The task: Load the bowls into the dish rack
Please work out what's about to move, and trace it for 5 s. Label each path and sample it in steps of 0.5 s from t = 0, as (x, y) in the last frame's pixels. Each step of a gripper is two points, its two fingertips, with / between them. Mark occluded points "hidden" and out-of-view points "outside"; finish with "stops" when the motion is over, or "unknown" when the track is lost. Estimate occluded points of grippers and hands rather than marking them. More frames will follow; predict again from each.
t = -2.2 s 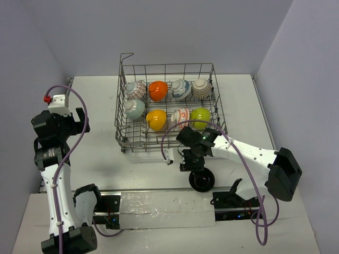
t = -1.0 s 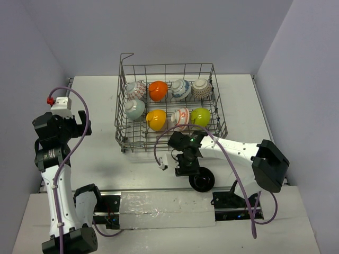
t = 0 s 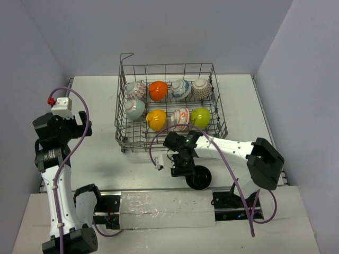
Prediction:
tan bowl with black interior: (199, 178) (199, 178) (201, 179) (196, 182) (188, 179) (173, 172) (166, 175) (165, 174) stops
robot's right gripper: (188, 177)/(185, 166) (189, 177)/(186, 167) (192, 177)/(190, 167) (192, 172)/(191, 171) (188, 170)/(187, 169) (172, 161)/(172, 160) (163, 164)/(163, 163) (161, 163)/(160, 161) (159, 162)/(158, 158) (161, 162)/(161, 158) (173, 178)/(172, 174)

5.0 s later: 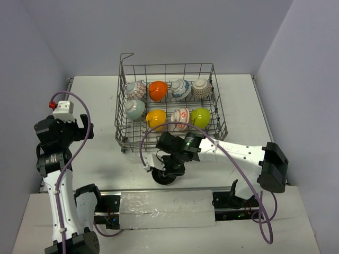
tan bowl with black interior: (164, 173) (164, 173) (164, 173) (164, 172) (165, 172) (165, 171) (165, 169) (165, 167) (165, 166) (163, 171) (149, 165)
robot's right gripper: (173, 178)/(172, 174) (176, 185)/(174, 181) (176, 188)/(174, 183) (176, 188)/(174, 182) (174, 187)/(172, 181) (172, 184)/(170, 178) (172, 181)/(171, 177) (170, 177)/(170, 176) (170, 177)/(169, 176) (168, 182)/(167, 181) (156, 173)/(156, 172)

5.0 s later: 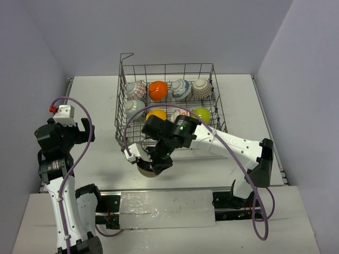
tan bowl with black interior: (149, 165) (146, 137) (146, 128) (147, 119) (150, 121) (145, 122) (140, 126) (136, 127) (134, 132) stops
robot's right gripper: (156, 173)/(156, 172) (152, 147)/(152, 146) (151, 137)/(151, 136) (148, 124)/(148, 123) (149, 124)/(149, 123) (146, 122)/(146, 122) (140, 125)/(140, 125) (136, 126)/(136, 126) (133, 131)/(134, 131) stops

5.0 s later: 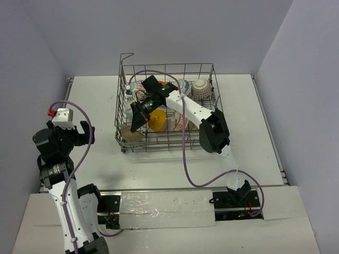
tan bowl with black interior: (132, 133) (136, 127) (135, 130) (131, 133) (136, 127) (139, 125) (137, 125) (135, 128) (133, 131) (132, 133) (131, 134)
robot's right gripper: (131, 131)/(132, 131) (135, 125)/(136, 125) (134, 128)/(134, 128) (131, 130)/(131, 130) (138, 122)/(138, 122) (140, 119)/(140, 119) (137, 120)/(137, 120) (134, 126)/(134, 126) (133, 127)/(134, 127) stops

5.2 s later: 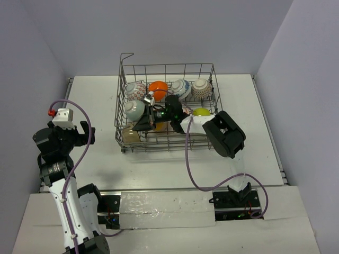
robot's right gripper: (133, 129)/(133, 129) (133, 129)/(133, 130) (133, 129)/(133, 129) (134, 127)/(135, 128) (130, 139)/(132, 139) (126, 139)/(128, 138) (124, 137)/(126, 136) stops

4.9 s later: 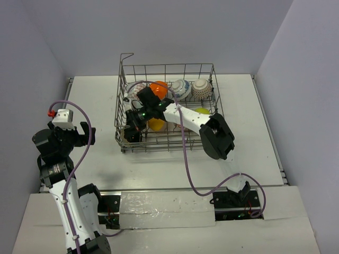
tan bowl with black interior: (130, 133) (130, 134) (130, 135) (129, 134) (130, 134) (129, 135) (130, 134) (131, 133) (134, 130) stops
robot's right gripper: (124, 138)/(125, 138) (127, 136)/(127, 136) (131, 133)/(131, 133) (131, 129)/(131, 129) (132, 129)/(132, 129) (130, 131)/(130, 131) (132, 132)/(132, 132) (136, 131)/(136, 131) (139, 130)/(139, 130) (146, 129)/(146, 129) (147, 129)/(147, 129)

